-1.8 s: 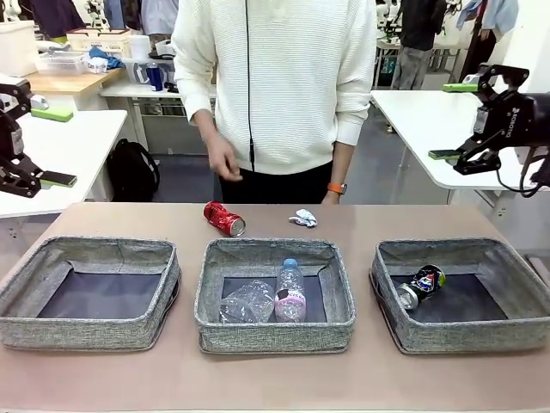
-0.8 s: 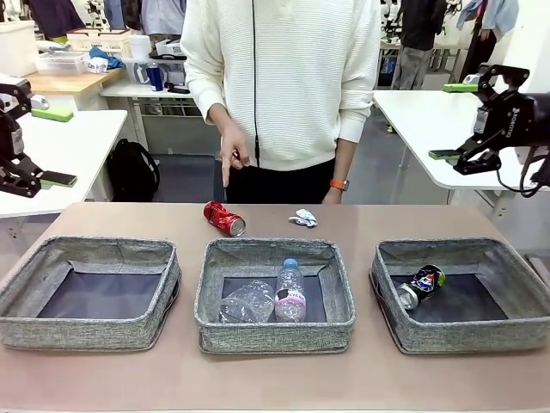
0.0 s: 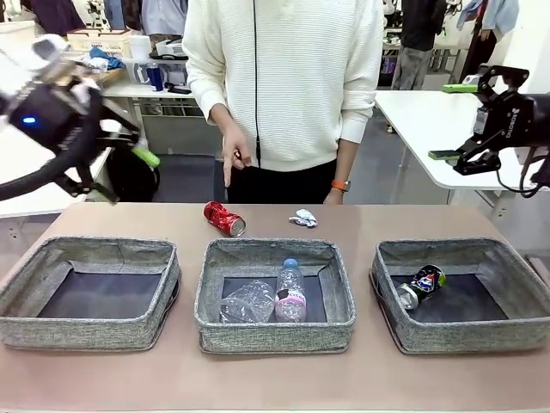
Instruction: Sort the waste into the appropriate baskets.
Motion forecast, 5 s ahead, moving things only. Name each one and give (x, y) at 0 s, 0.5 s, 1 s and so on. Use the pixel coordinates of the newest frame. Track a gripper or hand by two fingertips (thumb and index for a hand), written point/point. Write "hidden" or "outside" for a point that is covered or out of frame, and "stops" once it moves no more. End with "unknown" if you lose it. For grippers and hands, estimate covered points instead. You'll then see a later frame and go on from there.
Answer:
robot's left gripper: (147, 162)/(113, 199) (203, 189)/(159, 210) (208, 188)/(165, 210) (240, 185)/(202, 200) (246, 187)/(214, 199) (240, 191)/(212, 207) (239, 202)/(213, 219) (238, 216)/(212, 232) (236, 217)/(210, 234) (222, 226)/(217, 229) (221, 226)/(213, 231)

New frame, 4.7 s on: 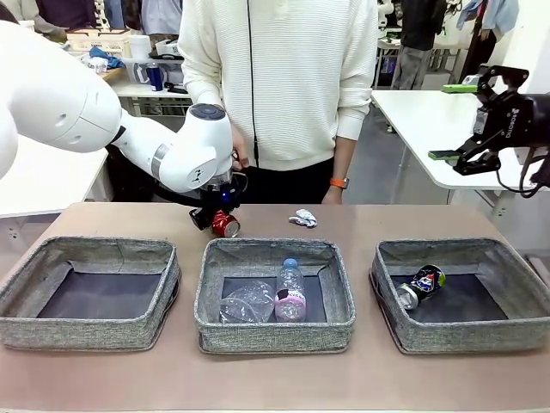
crushed red soda can: (222, 220) (223, 221) (209, 213) (196, 206) (182, 198) (213, 152) (243, 105) (262, 85) (270, 84) stops
hand on the left: (240, 168)/(226, 187) (240, 168)/(226, 187) (230, 181)/(219, 197) (220, 194)/(211, 207) (211, 206)/(204, 218) (212, 206)/(205, 218) (213, 206)/(207, 218) (220, 206)/(214, 218) (228, 206)/(221, 219) stops
hand on the right: (321, 205)/(326, 216) (321, 205)/(326, 216) (312, 205)/(317, 216) (304, 205)/(309, 215) (296, 205)/(300, 215) (298, 205)/(303, 215) (301, 205)/(306, 215) (309, 205)/(313, 215) (316, 205)/(321, 215) stops
robot's left gripper: (223, 224)/(212, 230) (219, 228)/(214, 230) (220, 224)/(217, 226) (203, 190)/(199, 191) (196, 211)/(192, 212) (227, 196)/(222, 197) (250, 137)/(244, 137) (273, 112)/(267, 112) stops

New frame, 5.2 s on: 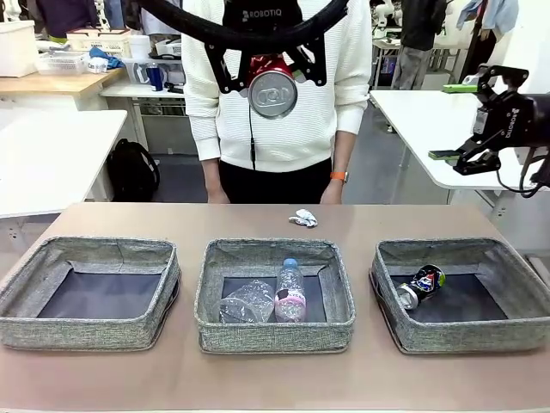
crushed red soda can: (272, 85) (272, 85) (272, 85) (307, 101) (342, 116) (378, 139) (414, 196) (449, 252) (442, 272) (460, 307) (460, 307)
hand on the right: (320, 204)/(325, 213) (339, 173)/(343, 188) (386, 194)/(427, 208) (386, 195)/(427, 210) (386, 197)/(427, 213) (387, 198)/(427, 214) (387, 197)/(427, 213) (387, 197)/(426, 213) (387, 197)/(426, 213) (387, 197)/(425, 213) (368, 190)/(390, 206)
robot's left gripper: (277, 113)/(270, 114) (277, 113)/(270, 114) (277, 113)/(270, 114) (277, 113)/(270, 114) (287, 112)/(280, 112) (393, 149)/(386, 150) (428, 212)/(423, 212) (455, 242)/(436, 239) (468, 243)/(436, 238) (480, 241)/(426, 233) (468, 210)/(410, 202)
robot's right gripper: (433, 152)/(443, 92) (433, 152)/(443, 92) (433, 152)/(443, 92) (433, 152)/(443, 92) (438, 149)/(449, 89) outside outside outside outside outside outside

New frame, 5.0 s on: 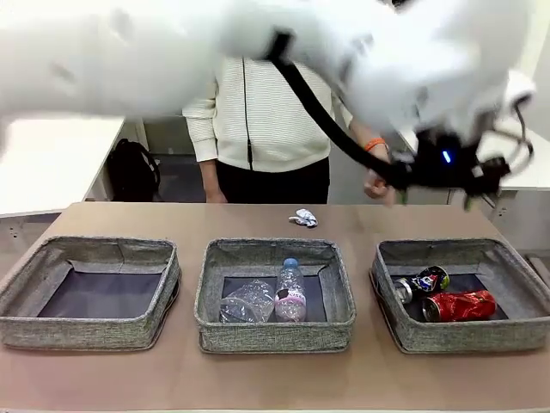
hand on the left: (227, 206)/(220, 219) (219, 205)/(212, 218) (210, 205)/(204, 217) (206, 205)/(199, 217) (215, 205)/(208, 218) (224, 205)/(217, 218) (230, 205)/(223, 218) stops
hand on the right: (368, 190)/(390, 206) (344, 195)/(360, 209) (321, 200)/(331, 212) (304, 204)/(308, 214) (310, 204)/(314, 215) (315, 205)/(320, 216) (312, 193)/(320, 210) (295, 165)/(310, 194) (290, 159)/(307, 192) stops
robot's left gripper: (468, 210)/(410, 202) (330, 120)/(273, 134) (202, 103)/(174, 149) (9, 113)/(39, 182) (1, 123)/(30, 192) stops
robot's right gripper: outside (517, 156)/(522, 103) (415, 149)/(416, 94) (420, 145)/(421, 90) (458, 136)/(466, 78) (448, 140)/(454, 81) (448, 139)/(454, 81) (448, 139)/(454, 81) (448, 139)/(454, 81) (439, 157)/(427, 111) (412, 149)/(376, 141)

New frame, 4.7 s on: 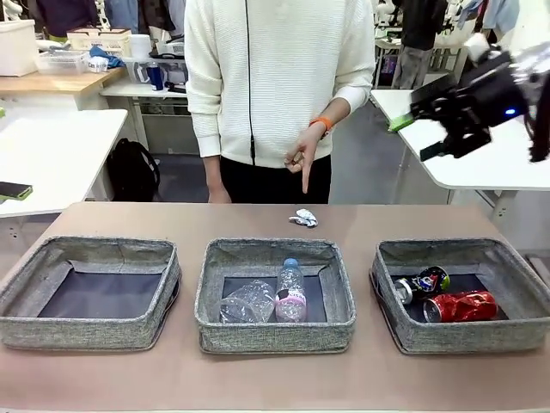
robot's right gripper: (421, 157)/(396, 125) (415, 147)/(377, 144) (410, 173)/(373, 179) (338, 185)/(307, 191) (322, 205)/(292, 211) (321, 202)/(291, 206) (316, 208)/(287, 211) (324, 204)/(296, 208) (325, 205)/(297, 210) (324, 208)/(296, 213) (311, 212)/(305, 214)

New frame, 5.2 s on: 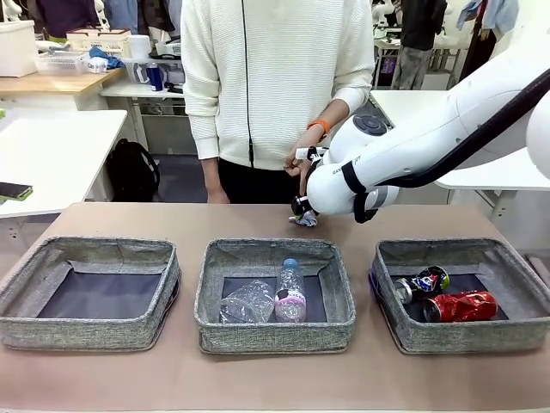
crumpled white paper: (303, 219) (303, 219) (302, 219) (332, 202) (354, 191) (350, 187) (323, 158) (283, 122) (242, 86) (263, 66) (267, 66)
hand on the left: (229, 205)/(223, 218) (230, 206)/(223, 219) (229, 206)/(223, 219) (221, 207)/(215, 220) (209, 208)/(203, 221) (205, 208)/(199, 221) (210, 208)/(204, 221) (221, 207)/(214, 220) (231, 207)/(224, 220) stops
hand on the right: (285, 165)/(302, 197) (286, 165)/(302, 198) (286, 164)/(301, 197) (297, 182)/(295, 188) (309, 206)/(315, 217) (306, 206)/(311, 218) (308, 206)/(313, 218) (316, 206)/(320, 218) (323, 206)/(328, 218) stops
robot's right gripper: (315, 212)/(301, 215) (310, 214)/(306, 215) (309, 214)/(307, 214) (346, 200)/(344, 200) (364, 194)/(361, 193) (363, 196)/(360, 195) (310, 131)/(306, 131) (233, 82)/(228, 81) (241, 76)/(236, 75) (278, 60)/(273, 59) (278, 61)/(273, 61)

